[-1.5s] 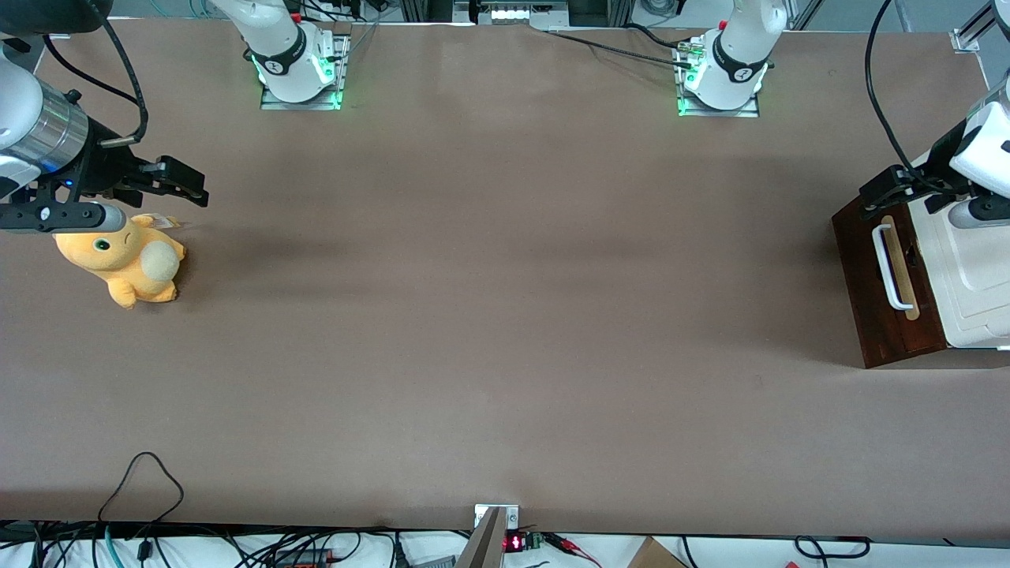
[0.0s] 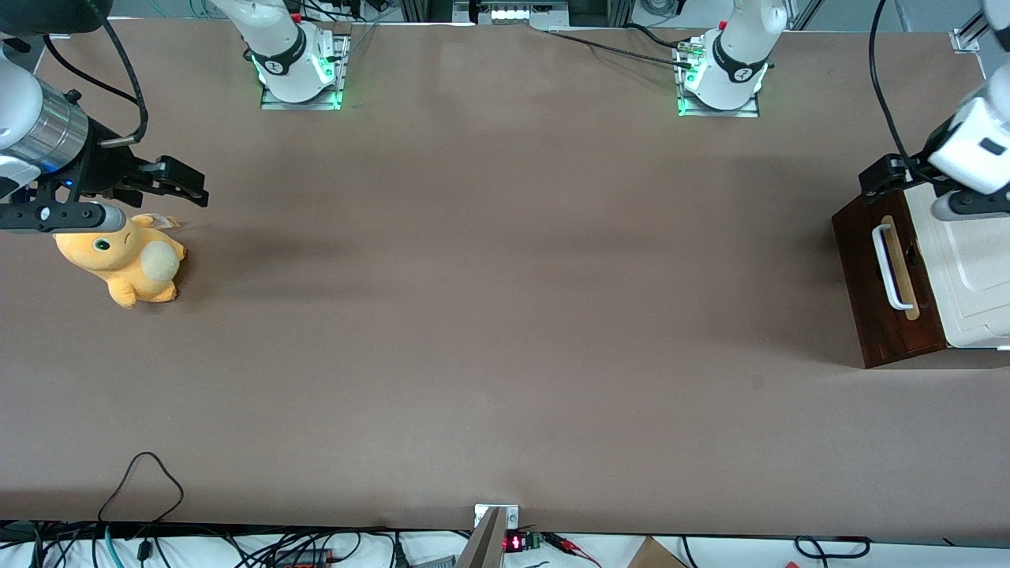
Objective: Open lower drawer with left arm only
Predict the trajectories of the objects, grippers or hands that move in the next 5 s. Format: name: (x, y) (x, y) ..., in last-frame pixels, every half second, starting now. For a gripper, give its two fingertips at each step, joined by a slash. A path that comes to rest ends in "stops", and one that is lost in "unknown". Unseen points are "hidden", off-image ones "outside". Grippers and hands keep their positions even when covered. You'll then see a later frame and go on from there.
gripper: (867, 198)/(934, 192) (863, 204)/(934, 190) (837, 214)/(892, 195) (827, 237)/(873, 225) (842, 251)/(883, 242) (862, 259)/(902, 248) (865, 264)/(903, 252) (874, 263)/(906, 254) (874, 264)/(901, 256) (880, 263)/(900, 257) (886, 262)/(899, 258)

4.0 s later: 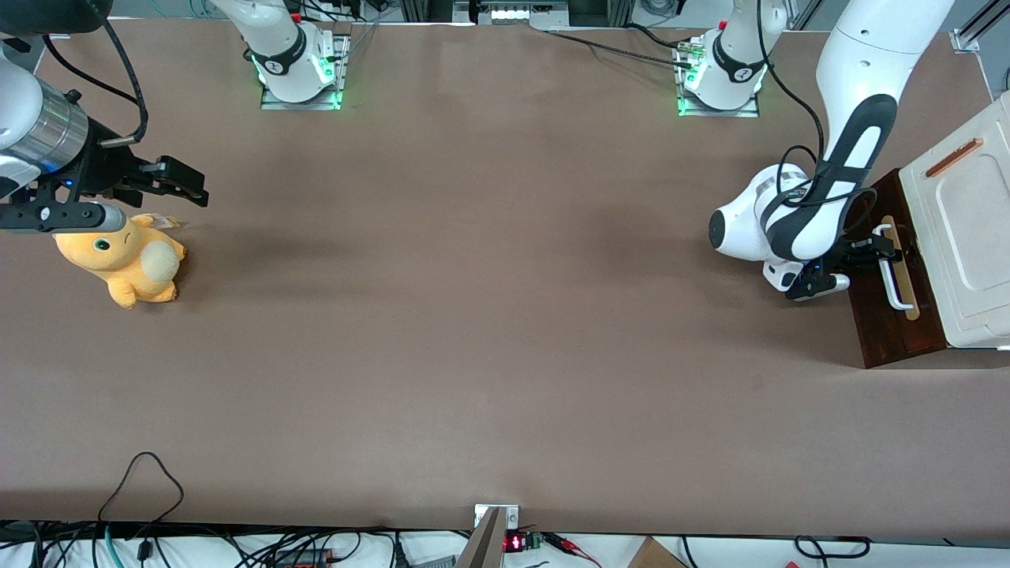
dark wooden drawer with white handle: (937, 268) (937, 268) (937, 268) (937, 268) (918, 268) (898, 268) (881, 268) stops
gripper: (874, 264)/(901, 256) (880, 263)/(900, 257) (886, 262)/(899, 258) (890, 261)/(898, 258) (883, 262)/(891, 260) (844, 265)/(851, 262) (829, 265)/(837, 262) (806, 268)/(840, 257) (786, 251)/(838, 232) (790, 224)/(854, 211) (856, 211)/(918, 211)

